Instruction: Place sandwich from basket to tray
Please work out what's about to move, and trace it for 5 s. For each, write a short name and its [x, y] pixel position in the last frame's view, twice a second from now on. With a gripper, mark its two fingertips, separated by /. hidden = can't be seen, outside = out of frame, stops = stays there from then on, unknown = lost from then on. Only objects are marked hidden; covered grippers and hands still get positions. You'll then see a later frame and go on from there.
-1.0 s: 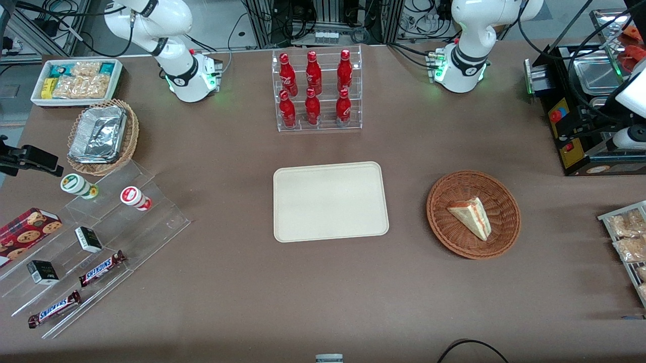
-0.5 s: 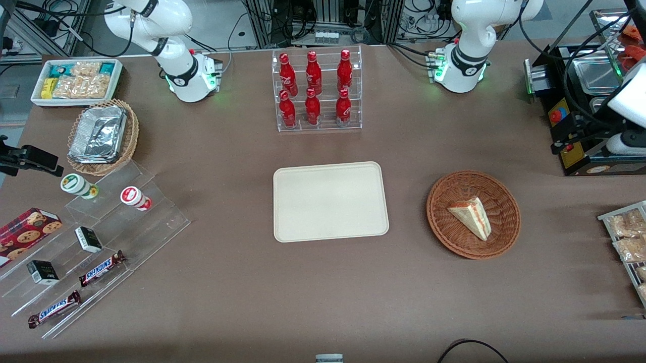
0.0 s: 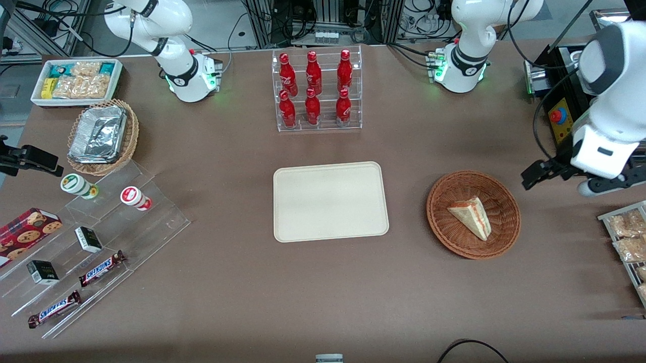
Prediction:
triangular sandwich: [471, 217] [471, 217] [471, 217] [471, 217] [471, 216] [468, 213] [416, 203] [345, 200] [334, 203] [329, 204] [328, 203]
gripper: [526, 185]/[561, 176] [492, 203]/[515, 188] [477, 212]/[497, 197] [466, 220]/[484, 206] [466, 218]/[475, 211] [468, 207]/[475, 203] [412, 193]/[418, 191] [338, 185]/[344, 184] [327, 192]/[333, 192] [326, 194]/[331, 194] [316, 196]/[338, 196]

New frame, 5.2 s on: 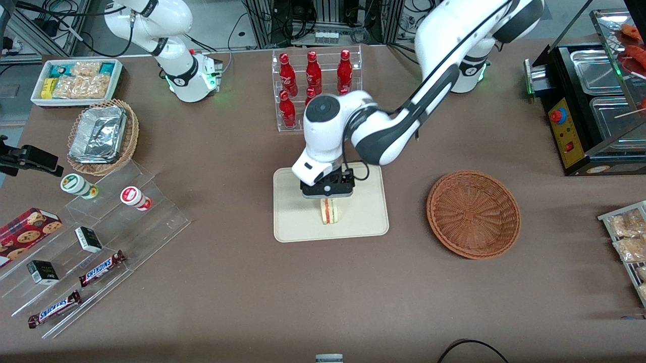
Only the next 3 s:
gripper: [313, 194]/[342, 192] [370, 186]/[404, 175] [446, 166]/[484, 155] [530, 143]/[573, 137] [564, 134]/[609, 134] [570, 155]/[616, 155] [580, 163]/[628, 163]

